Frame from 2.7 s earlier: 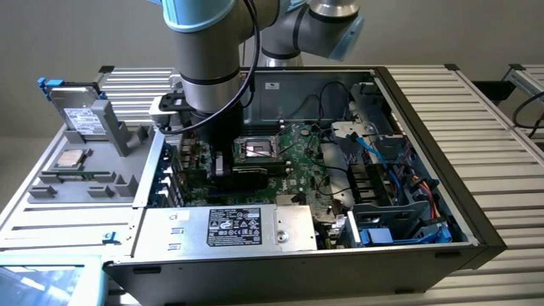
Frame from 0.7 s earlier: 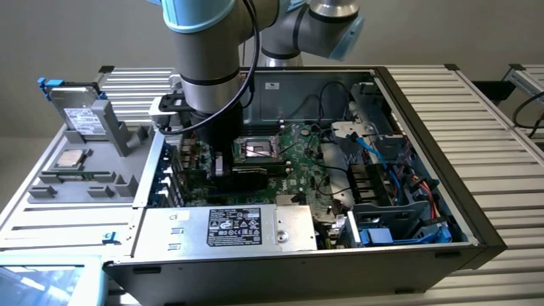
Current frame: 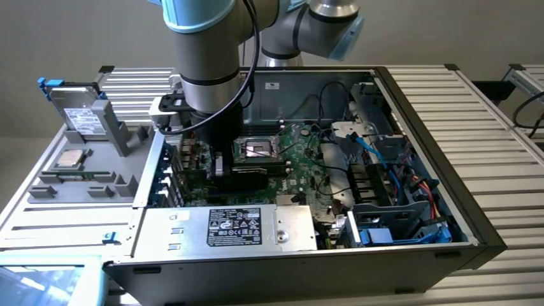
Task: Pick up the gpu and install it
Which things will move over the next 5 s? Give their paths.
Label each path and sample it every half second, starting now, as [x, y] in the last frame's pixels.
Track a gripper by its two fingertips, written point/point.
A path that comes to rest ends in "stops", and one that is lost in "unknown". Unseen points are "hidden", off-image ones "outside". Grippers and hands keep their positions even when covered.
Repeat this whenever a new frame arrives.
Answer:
gripper: [228, 179]/[227, 187] [228, 179]/[227, 187] [228, 179]/[227, 187] [228, 179]/[227, 187] [228, 175]/[227, 190] [227, 171]/[227, 187] [226, 162]/[225, 179] [225, 154]/[224, 171] stops

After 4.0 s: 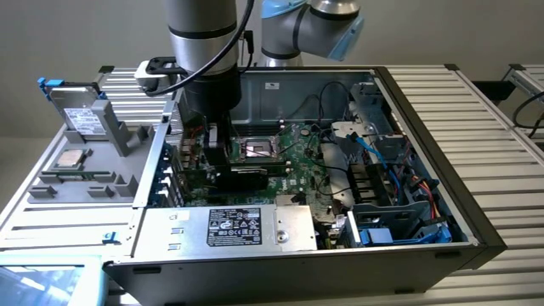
gripper: [225, 153]/[223, 170] [225, 153]/[223, 170] [225, 154]/[223, 170] [224, 160]/[224, 164] [223, 163]/[223, 164] [222, 164]/[222, 165] [220, 166]/[220, 166] [220, 167]/[220, 168] [221, 169]/[221, 170] [221, 172]/[221, 172] [220, 167]/[220, 167]

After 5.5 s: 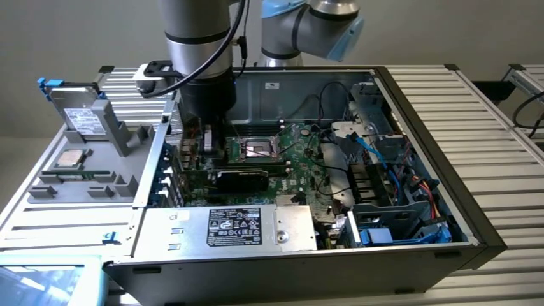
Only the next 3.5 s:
gripper: [221, 163]/[221, 164] [229, 162]/[229, 163] [238, 163]/[238, 164] [237, 166]/[237, 167] [237, 170]/[237, 171] [237, 169]/[237, 170] [235, 163]/[235, 163] [234, 159]/[234, 159]

